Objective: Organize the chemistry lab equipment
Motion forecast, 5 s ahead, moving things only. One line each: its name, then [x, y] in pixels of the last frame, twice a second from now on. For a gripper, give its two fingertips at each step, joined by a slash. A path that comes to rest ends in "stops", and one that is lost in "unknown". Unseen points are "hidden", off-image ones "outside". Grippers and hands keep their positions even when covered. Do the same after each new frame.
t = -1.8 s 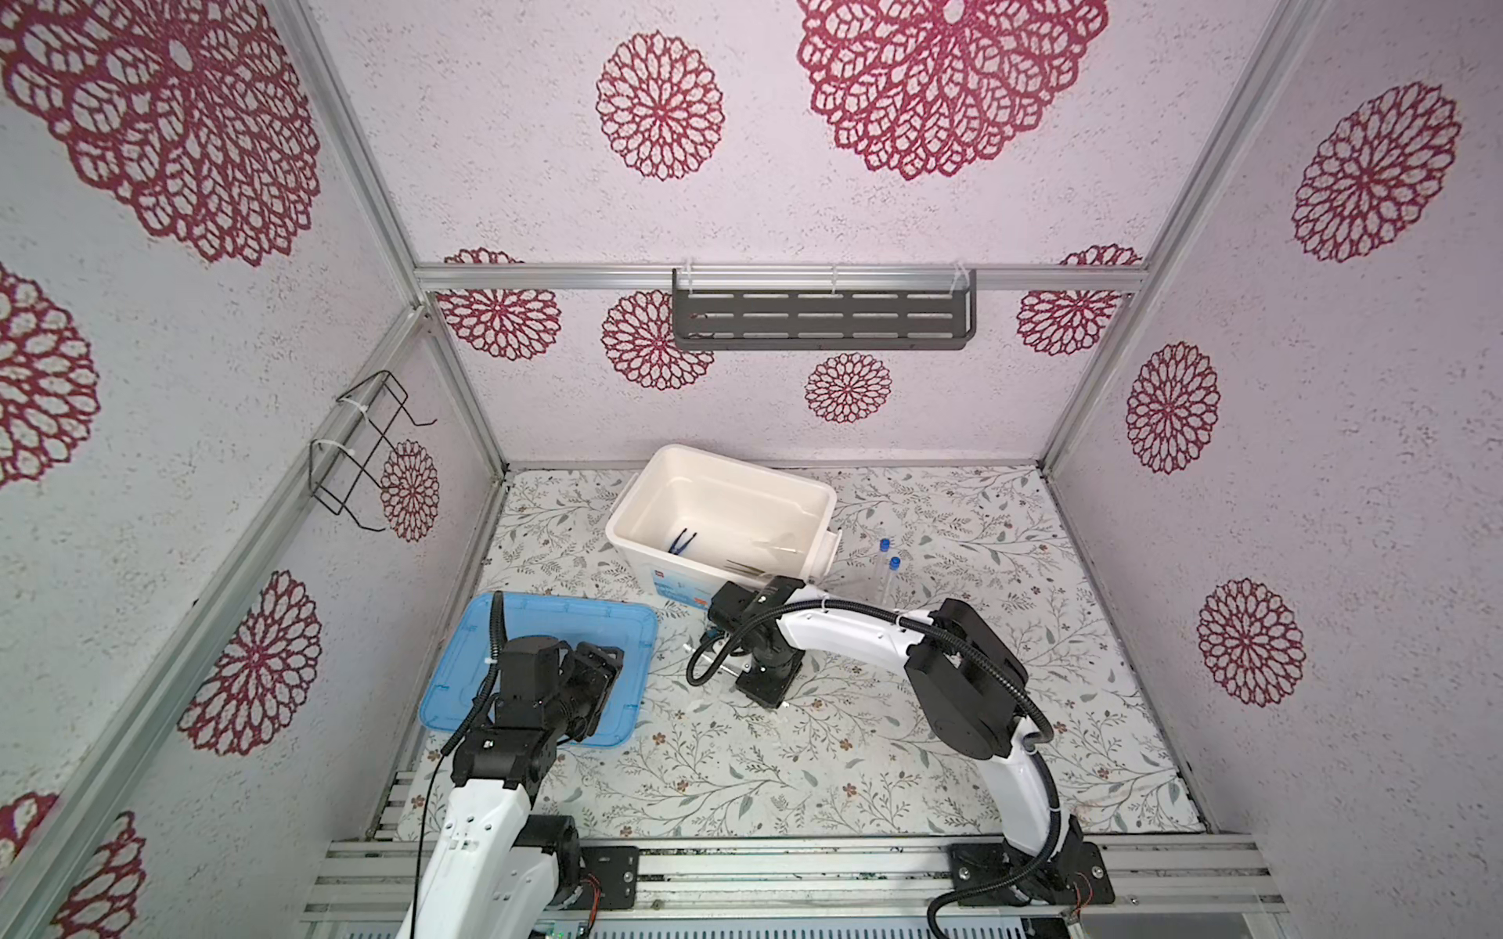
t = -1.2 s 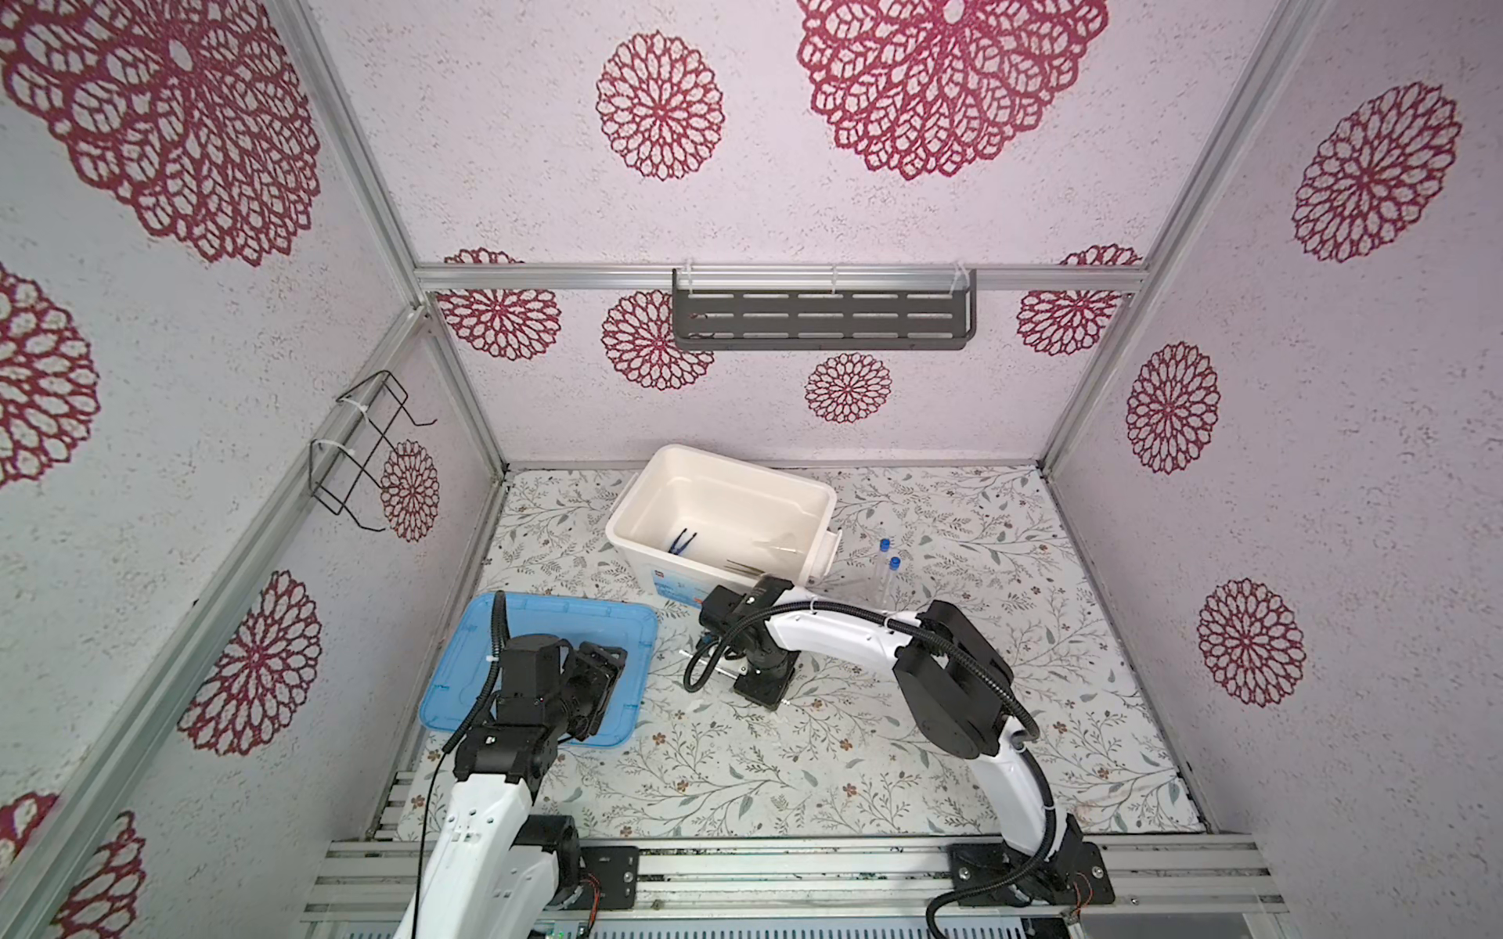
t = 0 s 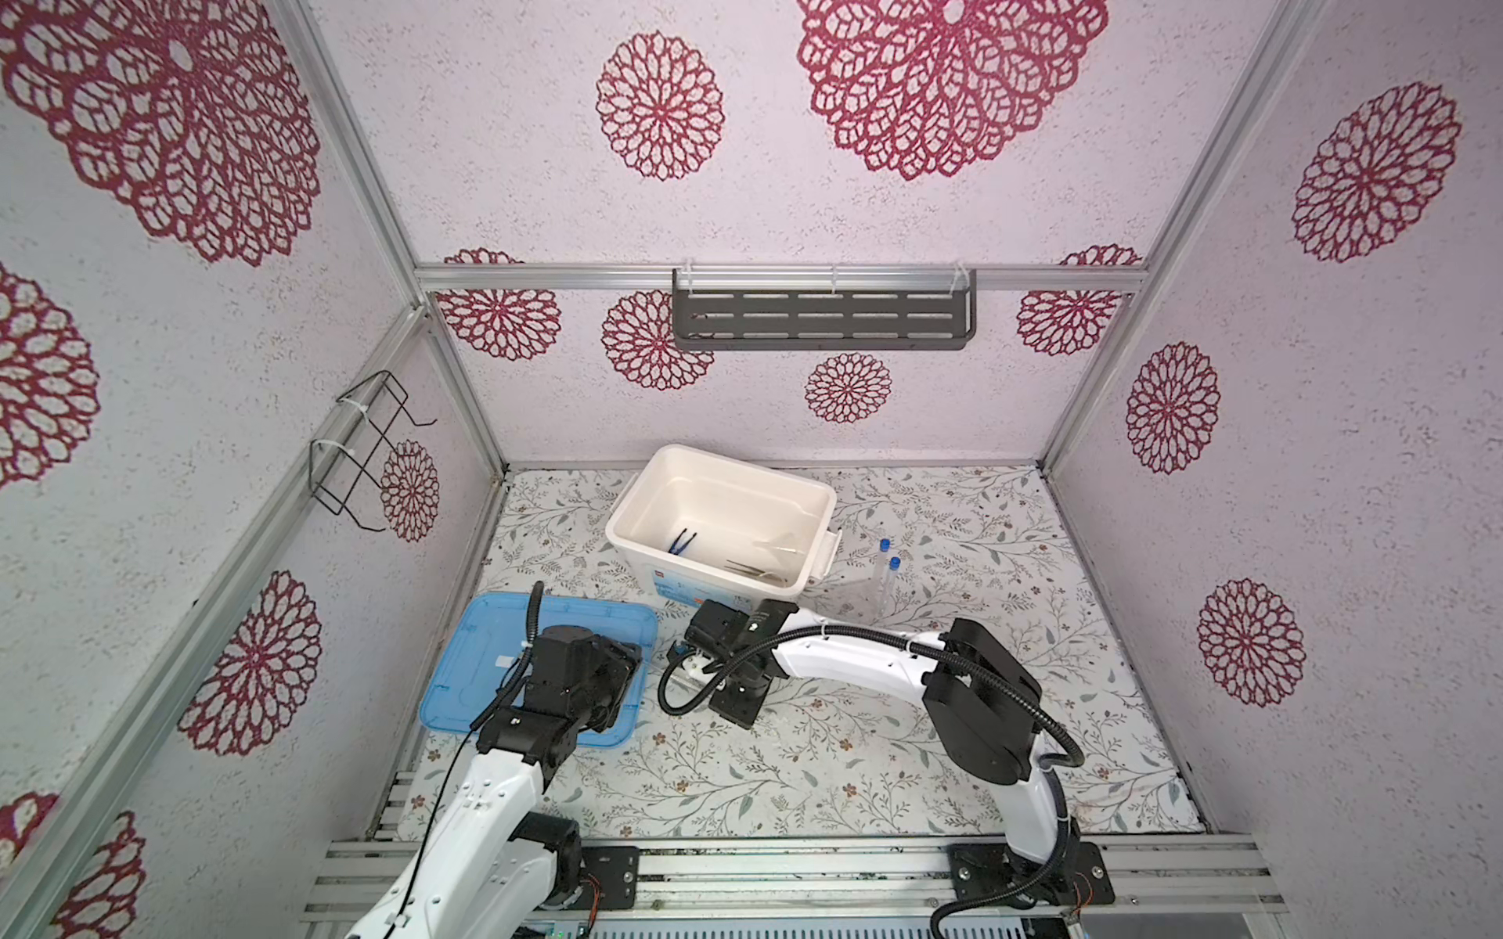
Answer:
thin white rod: [721, 685] [705, 695] [708, 692] [733, 683] hidden hidden hidden [719, 701] [712, 718] [712, 726] [712, 732]
robot's left gripper: [621, 685]/[637, 648] [603, 691]/[619, 655] [607, 693]/[623, 658] [605, 693]/[621, 658] [604, 696]/[620, 660] [604, 696]/[622, 659] [607, 694]/[625, 657] [605, 700]/[625, 662] [599, 700]/[620, 661] [588, 702]/[608, 662] [587, 702]/[607, 662]
robot's right gripper: [732, 710]/[733, 708] [715, 719]/[715, 718] [690, 716]/[703, 695] [710, 682]/[724, 664] [750, 688]/[766, 670] [766, 702]/[778, 690] [763, 705]/[765, 703] [741, 713]/[744, 709] [704, 714]/[716, 695] [700, 747]/[712, 724] [712, 736]/[714, 732]

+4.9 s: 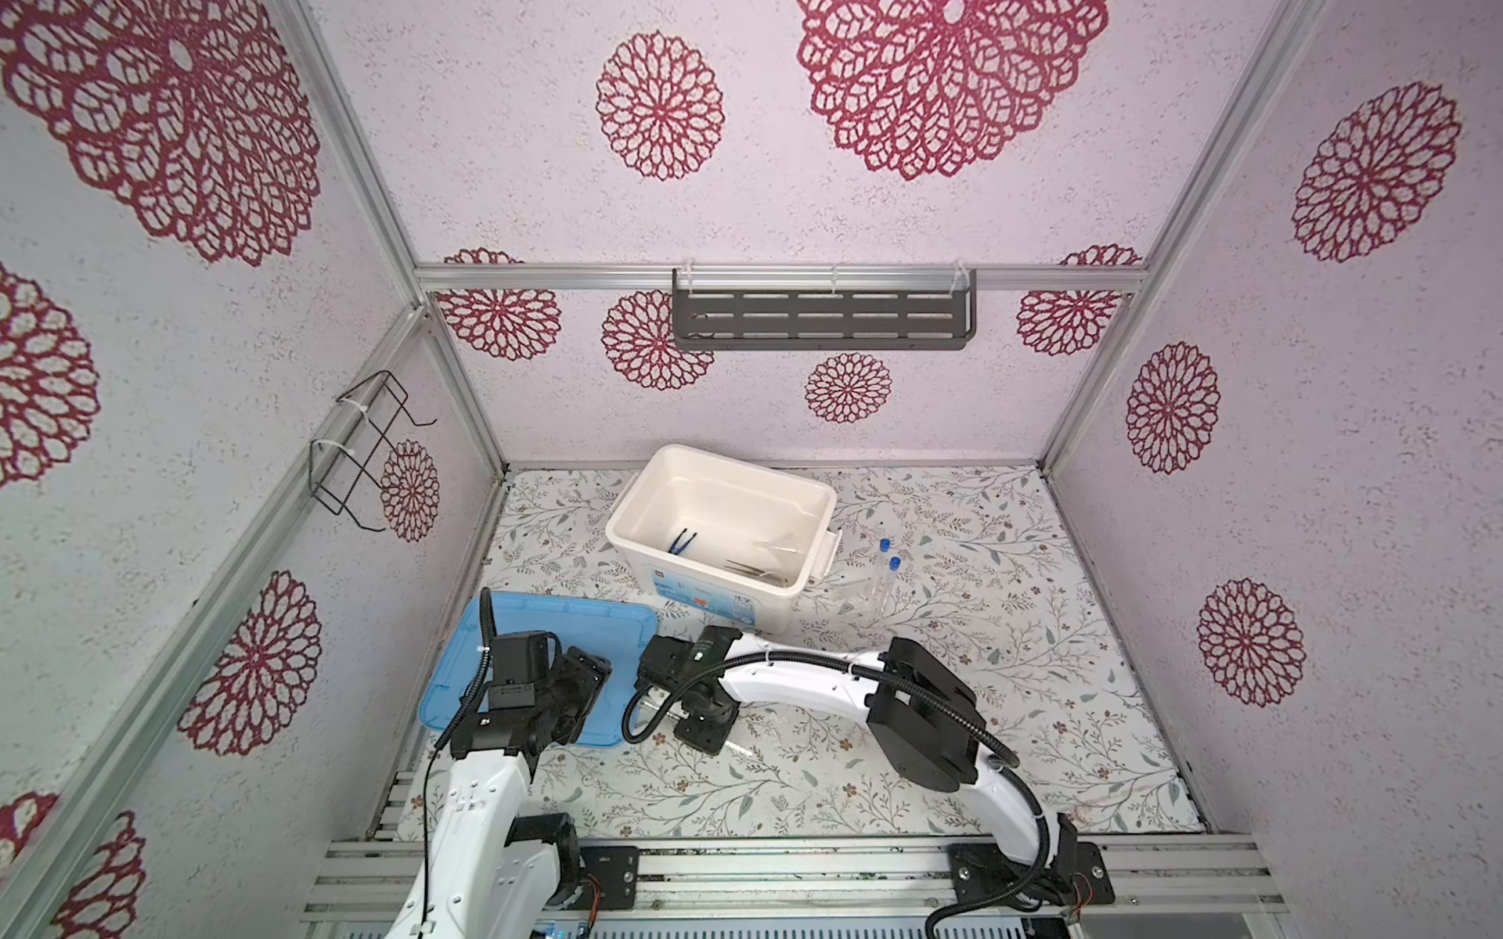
robot's left gripper: [587, 702]/[607, 662] [591, 701]/[609, 663] [600, 700]/[620, 662] [584, 700]/[602, 659] [580, 699]/[598, 658] [580, 699]/[597, 658] [580, 700]/[597, 658] [586, 703]/[602, 663] [627, 723]/[644, 685] stops
robot's right gripper: [710, 736]/[713, 731] [720, 732]/[721, 729] [721, 733]/[722, 730] [708, 731]/[712, 723] [728, 753]/[735, 737] [734, 754]/[736, 750] [748, 754]/[749, 751] [751, 755]/[752, 753] [751, 758]/[752, 756] [751, 766]/[758, 749] [762, 767]/[764, 762]

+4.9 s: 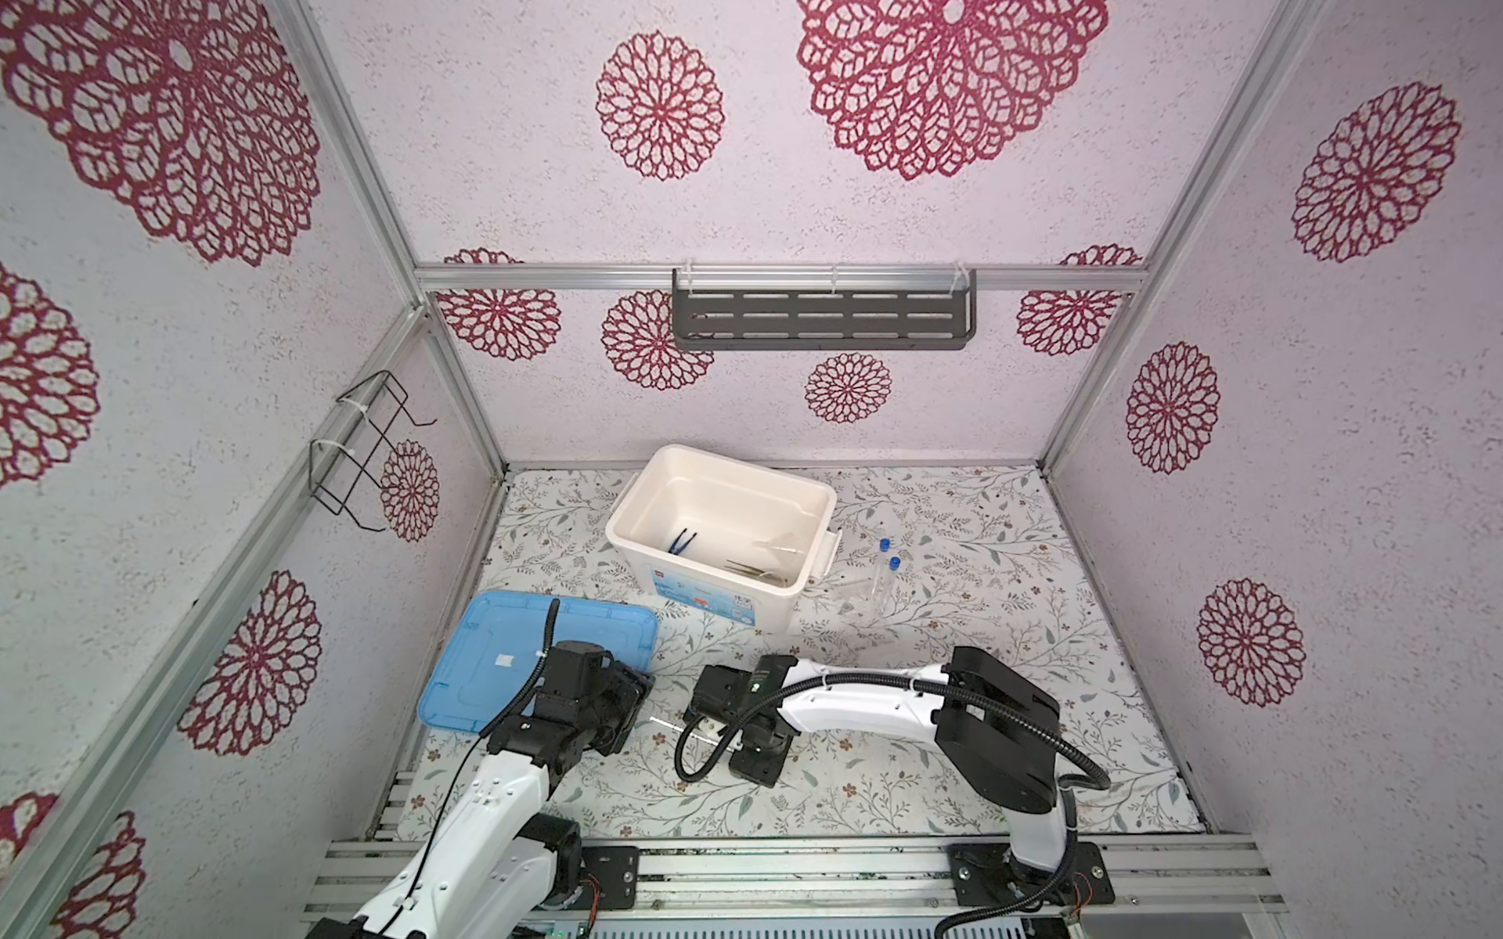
thin white rod: [698, 735] [702, 735] [718, 725] [738, 652] [749, 630] [742, 627] [742, 627] [745, 646] [748, 679] [741, 703] [737, 706]
robot's left gripper: [635, 716]/[653, 679] [636, 718]/[654, 681] [659, 701]/[678, 667] [661, 693]/[680, 661] [675, 668]/[696, 639] [679, 655]/[701, 627] [677, 655]/[700, 625] [679, 658]/[703, 629] [694, 674]/[719, 651] [699, 688]/[724, 670] [709, 695]/[726, 679]
robot's right gripper: [759, 772]/[765, 759] [763, 761]/[764, 759] [758, 748]/[758, 746] [769, 724]/[776, 711] [807, 676]/[831, 660] [795, 663]/[822, 639] [785, 665]/[809, 641] [783, 699]/[800, 675] [782, 705]/[800, 676] [804, 688]/[827, 659] [817, 689]/[841, 659]

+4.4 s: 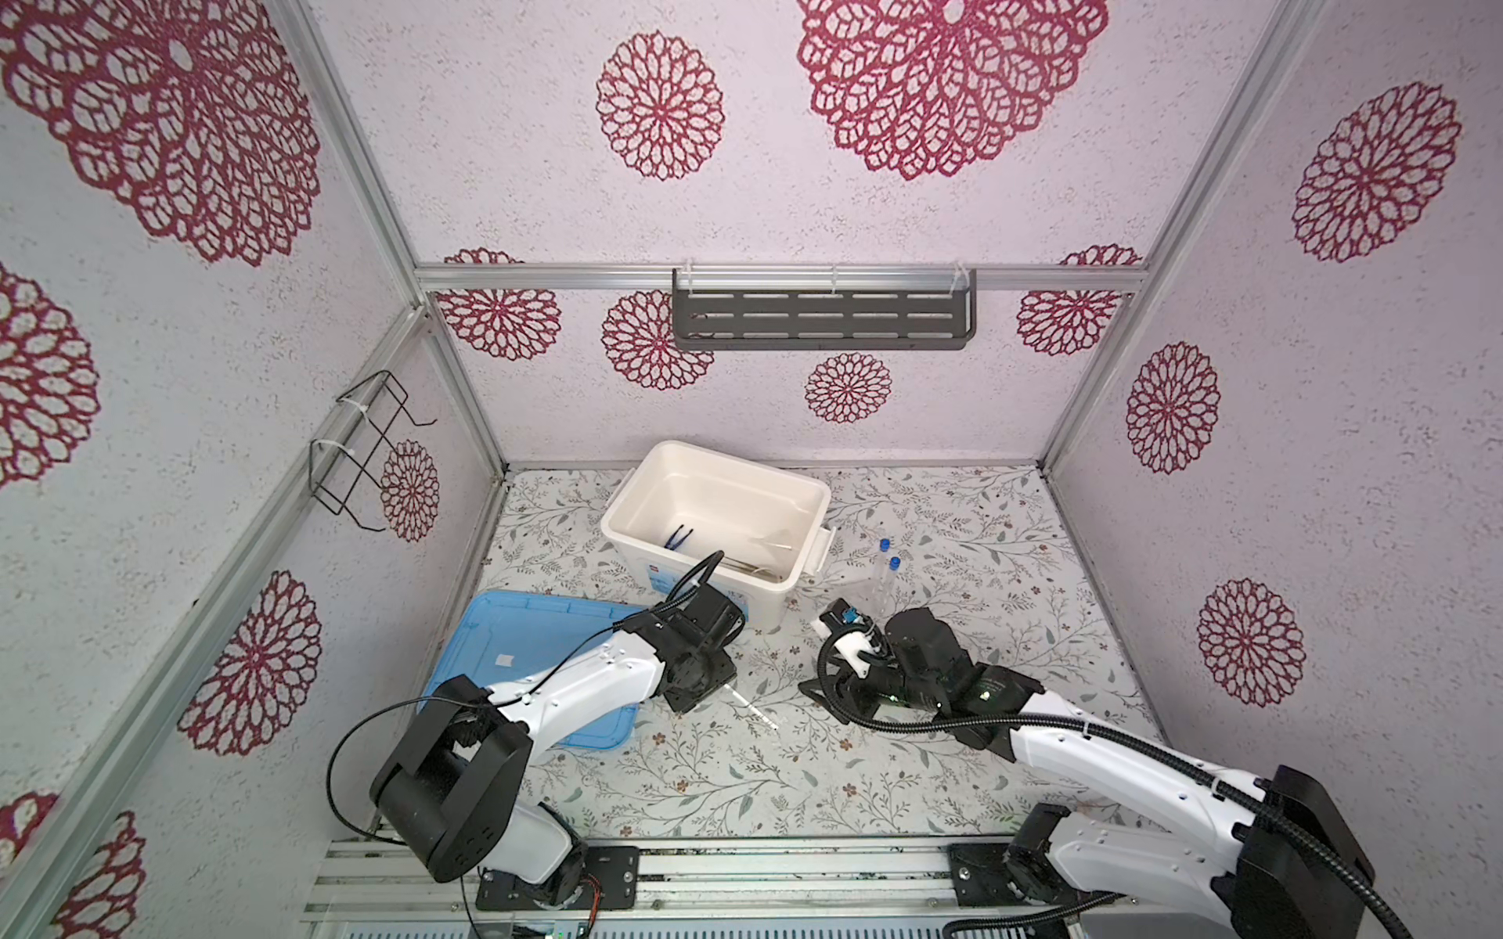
robot's left gripper: [697, 690]/[722, 672] [706, 696]/[724, 680] [710, 705]/[724, 691] [716, 709]/[723, 703] [723, 711]/[725, 708] [721, 717]/[723, 715] [729, 716]/[731, 714] [737, 713]/[739, 711] [736, 719]/[743, 710] [718, 706]/[747, 666] [602, 640]/[636, 579]
robot's right gripper: [801, 688]/[823, 659] [815, 688]/[839, 658] [819, 683]/[843, 651] [818, 674]/[842, 641] [815, 698]/[836, 665] [798, 766]/[815, 727] [785, 772]/[795, 738] [772, 757]/[777, 738] [778, 742]/[779, 737] [789, 741]/[790, 737] [781, 685]/[783, 681]

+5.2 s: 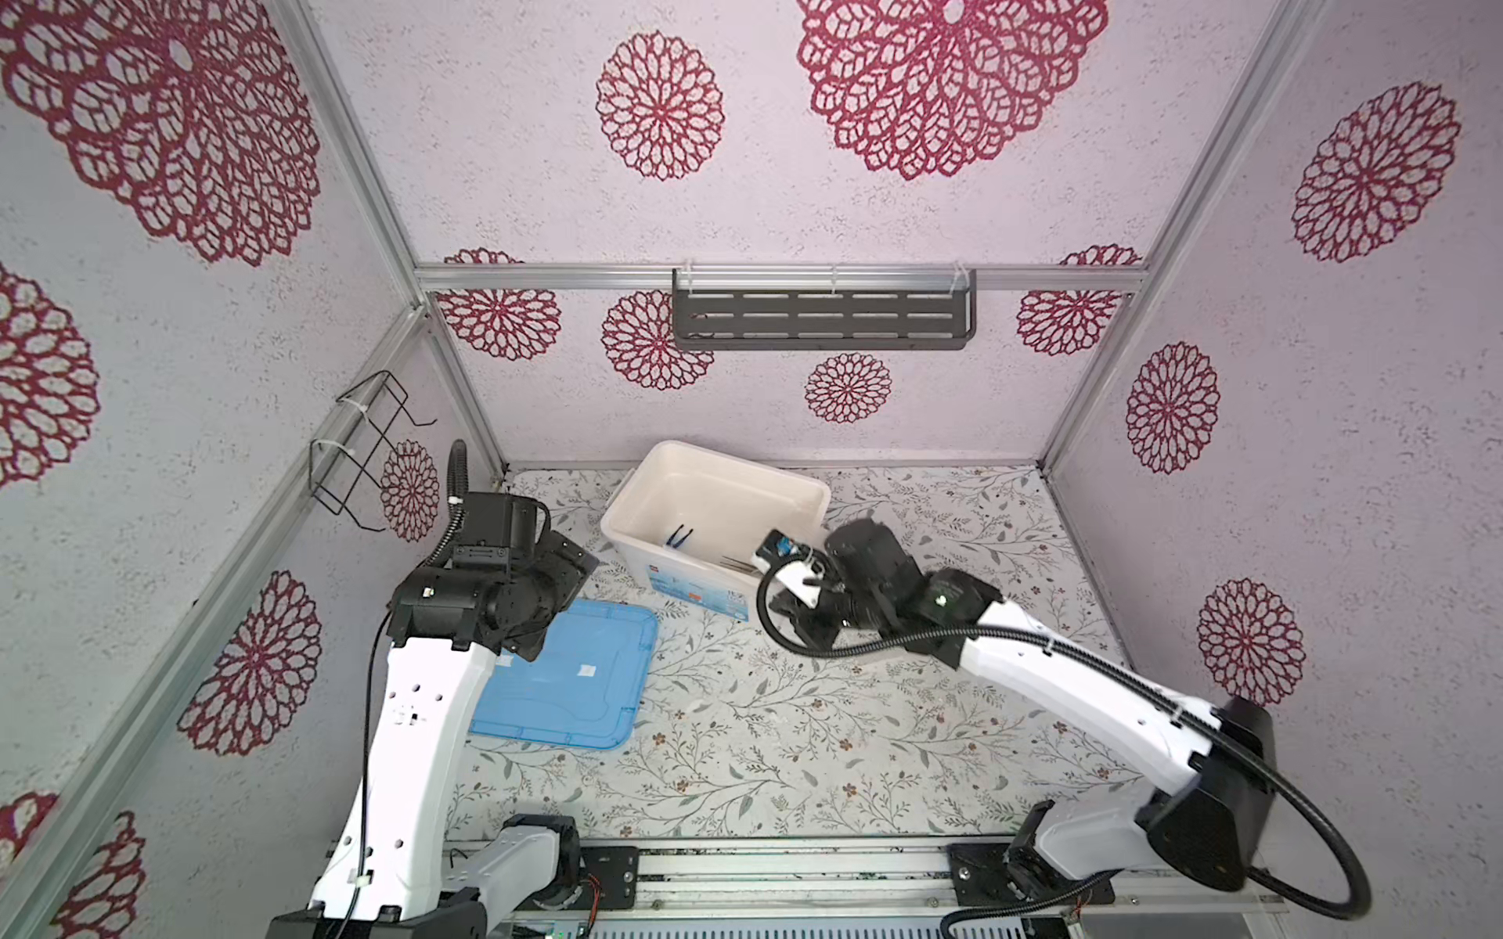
blue plastic lid: [540, 667] [540, 667] [540, 667] [540, 667] [540, 667] [540, 667] [541, 670] [542, 683] [581, 639] [599, 606] [601, 577]
robot's left gripper: [546, 624]/[587, 564] [560, 694]/[608, 642] [563, 711]/[613, 661] [571, 721]/[621, 673] [600, 705]/[644, 672] [632, 703]/[658, 691] [638, 704]/[642, 703] [640, 650]/[642, 649] [642, 579]/[644, 578] [646, 546]/[647, 544] [637, 502]/[637, 500]
robot's right gripper: [773, 607]/[775, 603] [751, 537]/[754, 534] [745, 553]/[747, 550] [743, 557]/[749, 550] [737, 530]/[748, 517] [756, 480]/[772, 463] [749, 496]/[764, 477] [712, 578]/[728, 551] [676, 677]/[694, 638] [666, 683]/[683, 637] [623, 681]/[643, 644]

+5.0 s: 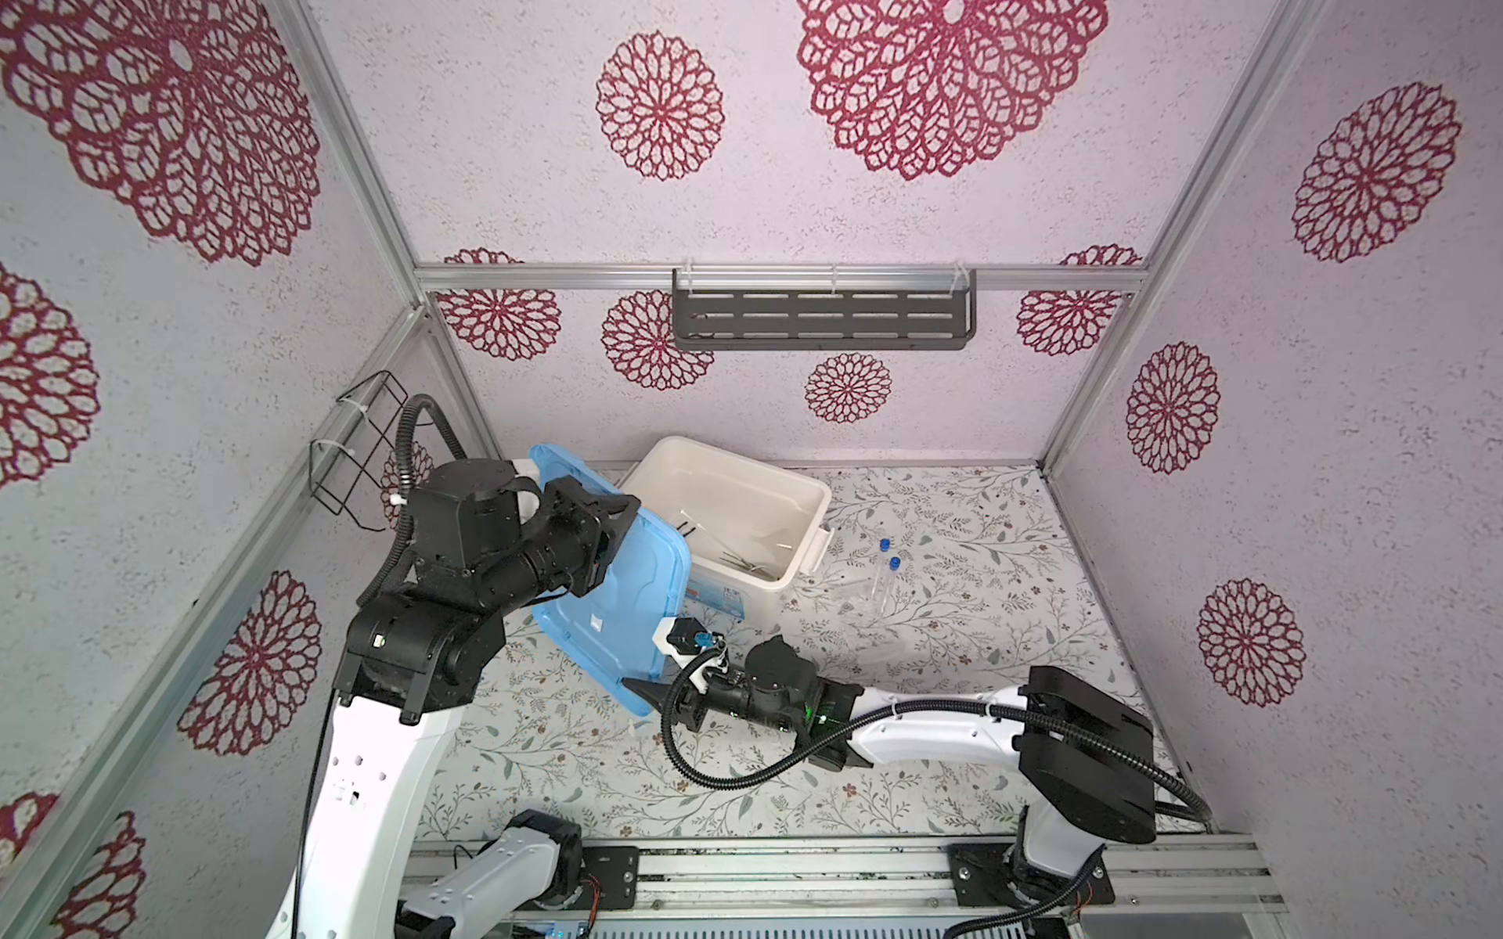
blue plastic lid: [601, 577] [592, 531] [547, 493] [607, 449] [659, 435] [698, 467] [707, 483] [707, 493] [707, 502] stops
robot's left gripper: [637, 502]/[637, 500] [618, 471]/[618, 467] [578, 465]/[580, 418] [561, 471]/[565, 420] [599, 508]/[611, 458] [599, 565]/[615, 514] [606, 593]/[624, 542] [618, 618]/[634, 565] [627, 619]/[640, 566] [627, 607]/[643, 564] [625, 585]/[648, 552]
robot's right gripper: [623, 681]/[643, 644] [639, 618]/[650, 606] [648, 548]/[658, 539] [695, 490]/[702, 482] [770, 440]/[776, 432] [767, 479]/[770, 471] [770, 497]/[771, 490] [764, 515]/[763, 504] [770, 548]/[763, 519] [761, 565]/[753, 526] [778, 468]/[799, 444]

